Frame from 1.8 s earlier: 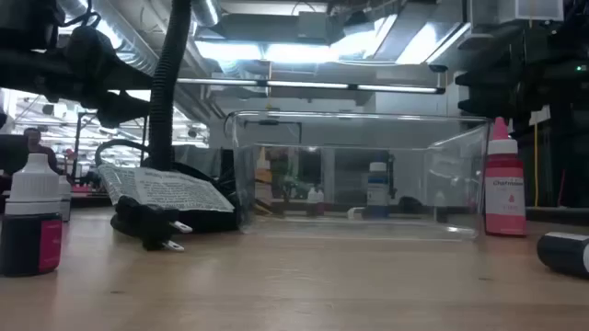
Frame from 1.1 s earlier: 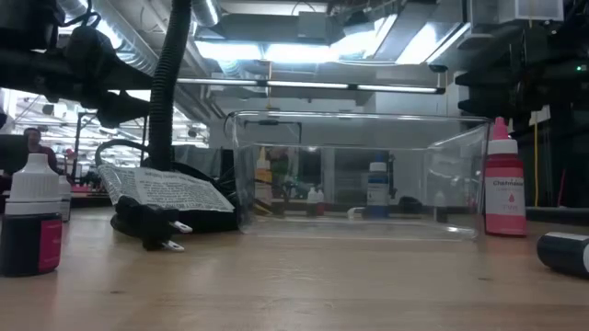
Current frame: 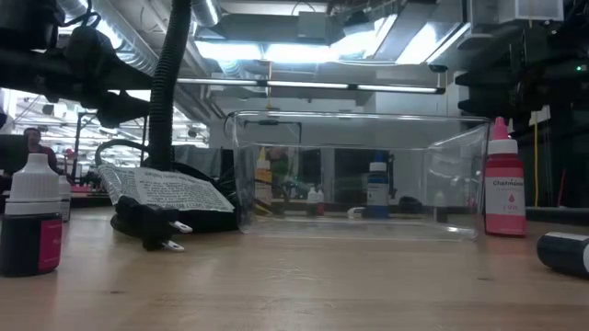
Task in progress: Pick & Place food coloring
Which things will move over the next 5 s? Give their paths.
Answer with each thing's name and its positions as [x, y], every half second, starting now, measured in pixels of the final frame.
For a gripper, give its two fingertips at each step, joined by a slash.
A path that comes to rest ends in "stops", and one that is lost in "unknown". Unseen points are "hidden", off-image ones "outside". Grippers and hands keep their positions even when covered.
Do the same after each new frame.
robot's right gripper: [454, 83]/[458, 106] [455, 81]/[457, 106] [453, 45]/[459, 70] outside outside/[471, 7] [438, 21]/[476, 39] [422, 66]/[470, 71] [474, 87]/[540, 87] [551, 111]/outside outside outside

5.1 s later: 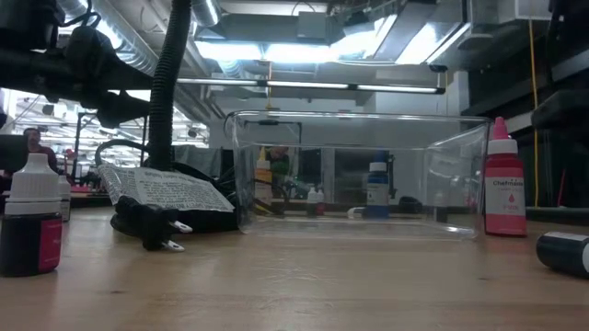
green-label dropper bottle: hidden hidden hidden hidden hidden hidden hidden [479, 58] [419, 87] [418, 114] [430, 146]
robot's right gripper: outside outside outside outside outside outside outside [474, 60]/[476, 64] [416, 86]/[417, 89] [417, 112]/[415, 115] [431, 155]/[428, 156]

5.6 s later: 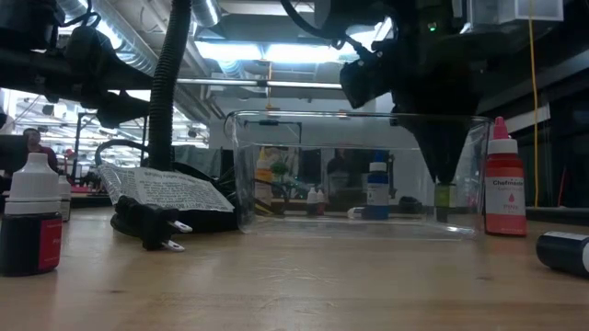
green-label dropper bottle: [445, 184] [445, 198] [452, 199] [449, 201] [446, 203] stops
robot's right gripper: [444, 186]/[440, 186] [444, 200]/[439, 200] [452, 200]/[445, 200] [438, 177]/[429, 181] [425, 120]/[426, 128] [415, 84]/[428, 91] [493, 26]/[530, 51] outside outside outside outside

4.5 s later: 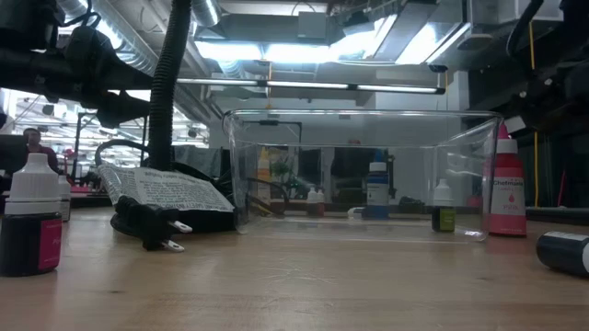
blue-label dropper bottle: hidden hidden hidden [585, 75] [507, 60] [403, 88] [407, 143] [416, 168] [418, 185] [420, 195] [421, 201]
robot's right gripper: outside outside outside outside [511, 50]/[512, 58] [409, 88]/[411, 93] [415, 143]/[415, 146] [424, 171]/[423, 172] [426, 192]/[425, 192] [435, 203]/[433, 203] [427, 204]/[425, 204]

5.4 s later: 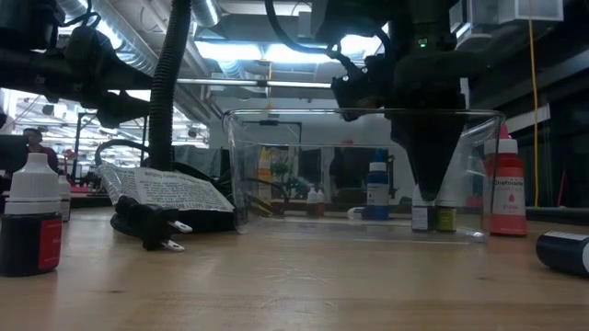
dark-label dropper bottle: hidden hidden hidden hidden hidden hidden hidden hidden [433, 194] [432, 156] [416, 113]
robot's right gripper: [427, 204]/[425, 204] [414, 168]/[414, 172] [404, 107]/[417, 118] [406, 90]/[427, 96] [425, 134]/[448, 136] [420, 174]/[446, 176] [421, 199]/[448, 201] [424, 204]/[443, 206] [428, 200]/[434, 201] [428, 165]/[433, 165] [413, 109]/[417, 111]

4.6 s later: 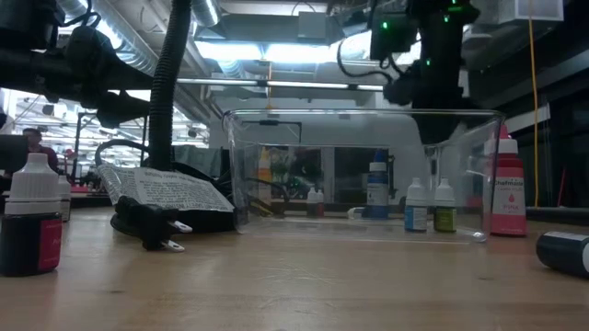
dark-label dropper bottle: [432, 147] [412, 104] [380, 113] [378, 142] [377, 169] [386, 192] [400, 206] stops
robot's right gripper: [428, 156]/[433, 156] [409, 100]/[411, 103] [378, 106]/[378, 109] [381, 140]/[381, 142] [377, 166]/[376, 167] [378, 190]/[377, 191] [399, 204]/[397, 204] [388, 182]/[385, 184] [373, 126]/[373, 130] [342, 82]/[358, 93] [325, 94]/[344, 101]

